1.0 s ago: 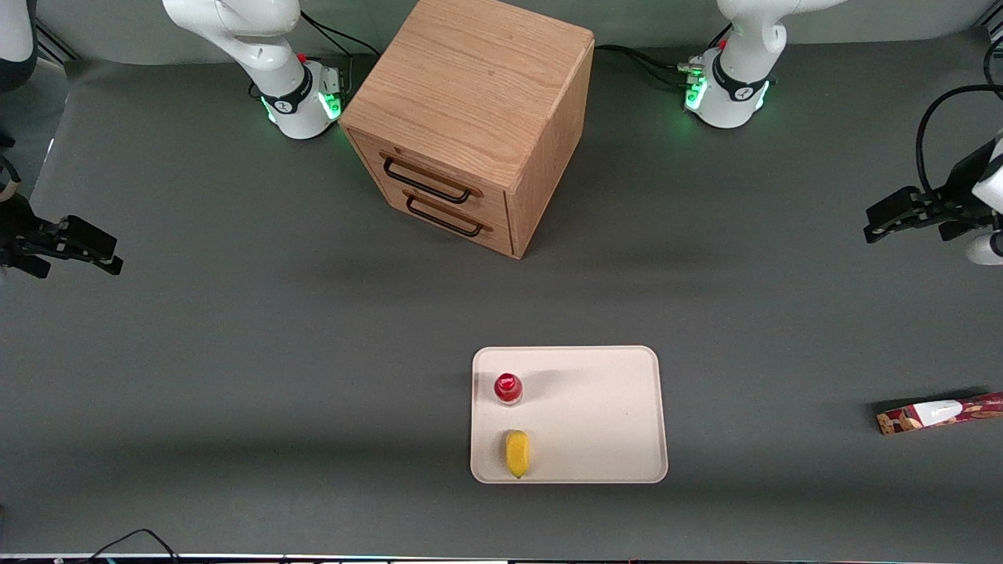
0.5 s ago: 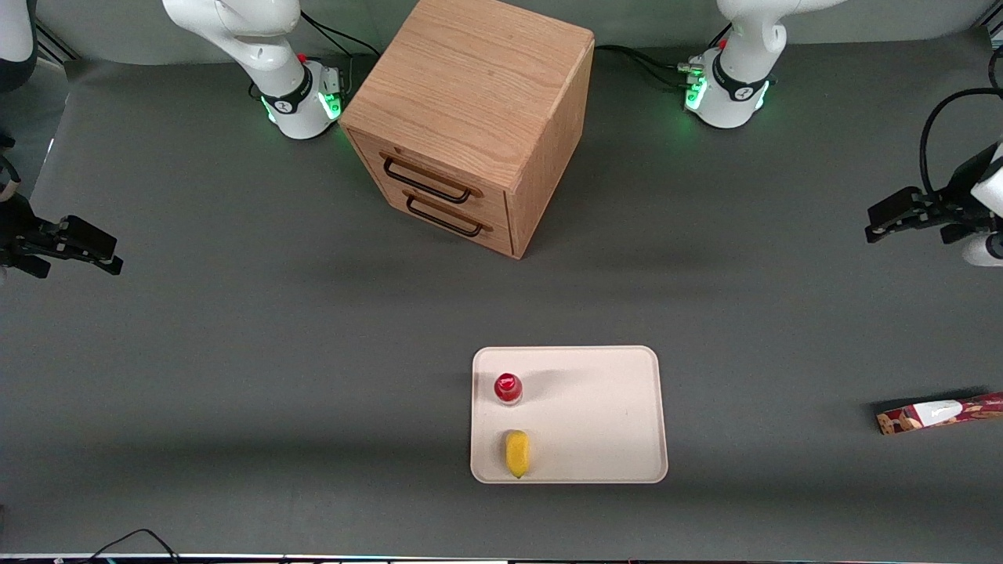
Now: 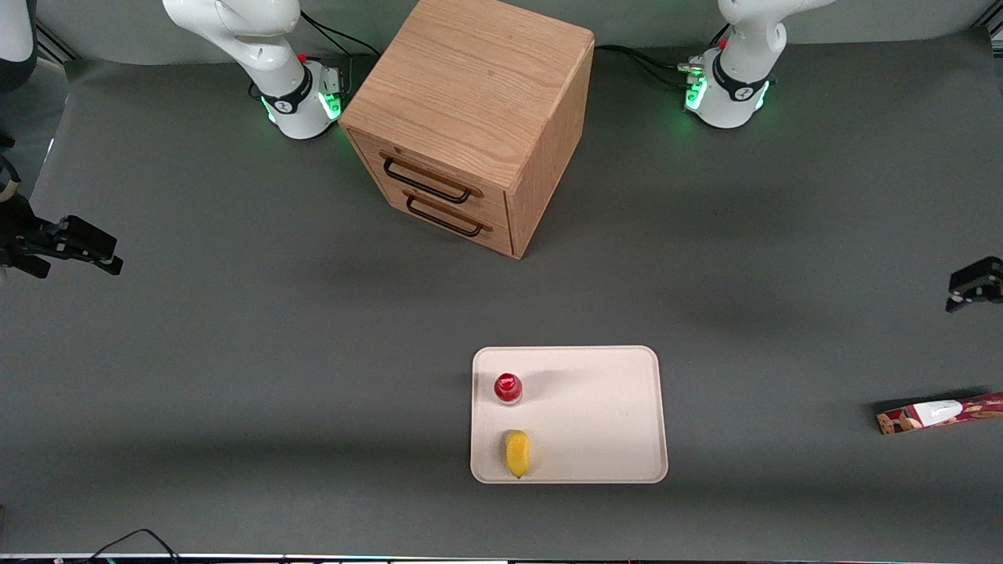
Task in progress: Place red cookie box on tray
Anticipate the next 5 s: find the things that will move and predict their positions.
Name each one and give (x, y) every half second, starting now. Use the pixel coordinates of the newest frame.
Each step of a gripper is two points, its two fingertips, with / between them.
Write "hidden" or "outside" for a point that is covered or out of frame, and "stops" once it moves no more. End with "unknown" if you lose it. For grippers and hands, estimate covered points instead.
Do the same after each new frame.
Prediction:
red cookie box: (943, 412) (943, 412) (943, 412) (943, 412) (948, 414) (967, 423) (953, 417) (828, 372) (701, 369) (644, 383) (638, 395)
gripper: (951, 307)/outside (972, 360)/outside (945, 379)/(986, 425) (945, 381)/(980, 425) (941, 398)/(962, 427) (965, 418)/(967, 421) (953, 409)/(957, 411) (800, 361)/(803, 361) (668, 352)/(671, 352) (632, 389)/(635, 388) (634, 394)/(637, 394)

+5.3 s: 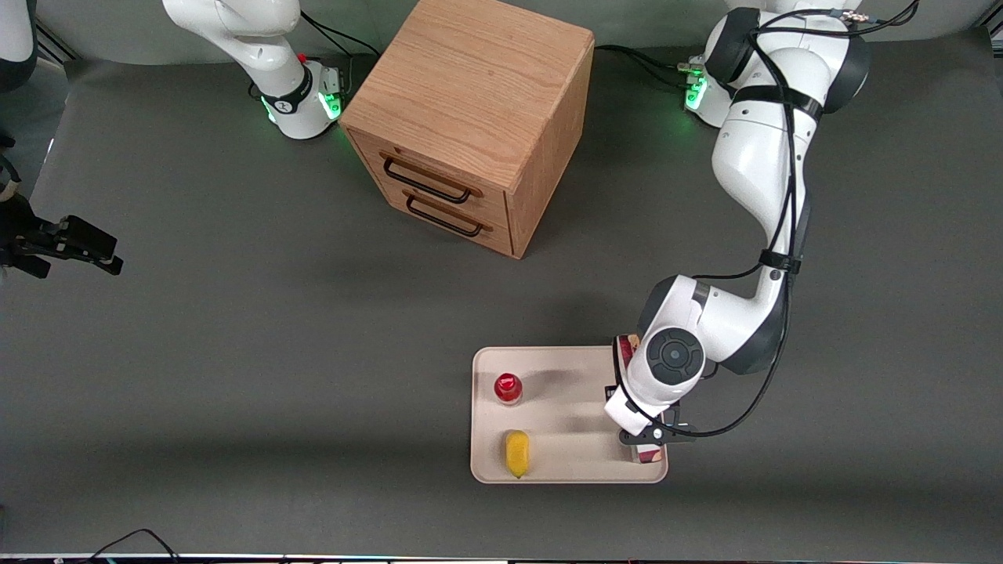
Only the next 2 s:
gripper: (630, 400)/(645, 399) (630, 396)/(677, 394) (734, 359)/(796, 359) (870, 260)/(945, 260) (908, 235)/(981, 232)

